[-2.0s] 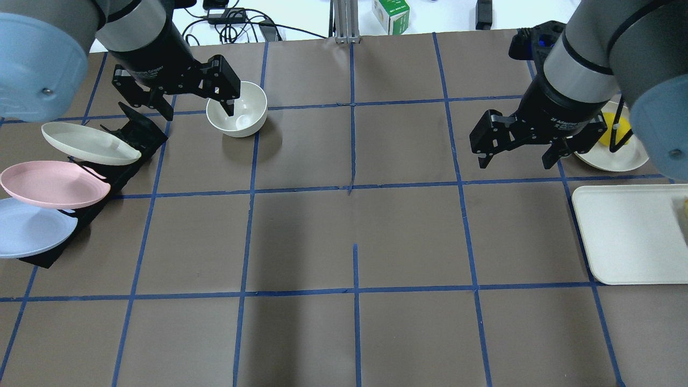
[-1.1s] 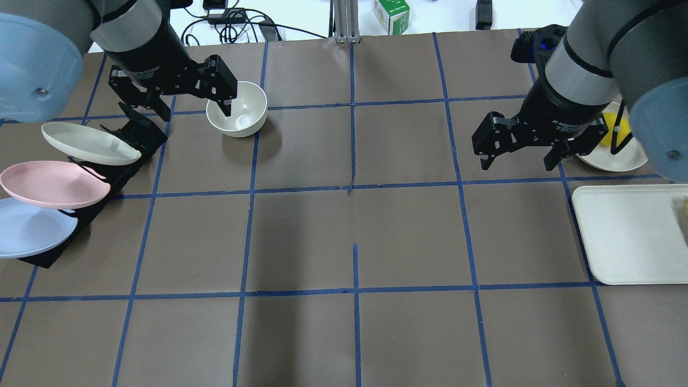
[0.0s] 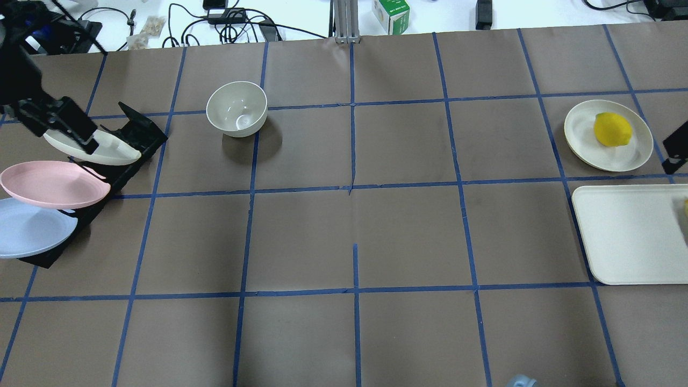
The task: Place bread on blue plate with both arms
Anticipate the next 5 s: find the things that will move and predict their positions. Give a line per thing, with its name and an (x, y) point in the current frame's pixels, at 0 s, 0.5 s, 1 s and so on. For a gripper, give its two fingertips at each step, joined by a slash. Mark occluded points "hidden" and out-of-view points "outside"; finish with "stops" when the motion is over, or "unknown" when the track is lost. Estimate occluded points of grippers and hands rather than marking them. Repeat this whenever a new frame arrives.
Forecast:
ridged bread roll: (687, 211) (687, 211) (687, 211) (687, 211) (687, 211) (687, 211) hidden hidden hidden (648, 175) (612, 168)
robot's left gripper: (44, 135)/(91, 151) outside/(3, 211) outside outside outside outside outside outside outside outside outside
robot's right gripper: (673, 168)/outside outside outside outside outside outside outside outside outside (656, 167)/(662, 167) (610, 153)/(616, 153)

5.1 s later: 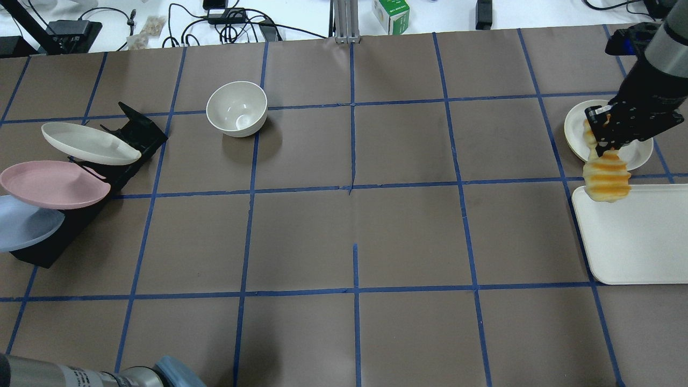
blue plate: (12, 223) (1, 213) (1, 189) (2, 164) (38, 147) (149, 140) (251, 152) (298, 165) (341, 177) (350, 181) (355, 184)
ridged bread roll: (605, 167) (562, 163) (545, 164) (531, 166) (514, 169) (505, 172) (498, 172) (494, 173) (487, 173) (465, 167) (436, 165)
robot's left gripper: outside outside outside outside outside (121, 173)/(121, 173) (224, 189)/(224, 189) (288, 202)/(288, 202) (321, 212)/(321, 212) (338, 217)/(338, 217) (338, 193)/(330, 222)
robot's right gripper: (603, 152)/(609, 152) (560, 148)/(566, 149) (533, 152)/(539, 152) (523, 152)/(529, 152) (511, 155)/(517, 154) (500, 158)/(506, 158) (494, 158)/(500, 157) (490, 159)/(496, 158) (485, 158)/(491, 158) (468, 150)/(473, 150) (432, 146)/(437, 146)

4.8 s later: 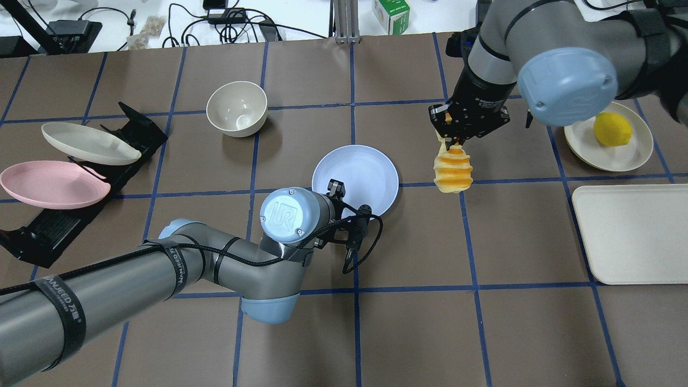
ridged bread roll: (453, 163) (414, 167) (375, 170) (360, 180) (353, 192) (348, 195) stops
robot's left gripper: (340, 207)/(335, 222) (328, 168)/(317, 208) (293, 121)/(282, 166) (264, 119)/(259, 169) (220, 113)/(240, 159) (188, 96)/(235, 120) (157, 87)/(211, 100) (150, 109)/(208, 105) (145, 118)/(203, 114) stops
robot's right gripper: (450, 149)/(455, 149) (406, 139)/(411, 139) (371, 152)/(375, 152) (358, 175)/(363, 175) (349, 188)/(354, 188) (345, 190)/(360, 190) (337, 174)/(376, 173) (378, 129)/(422, 133) (456, 111)/(510, 116) (482, 117)/(542, 121) (488, 131)/(550, 135)

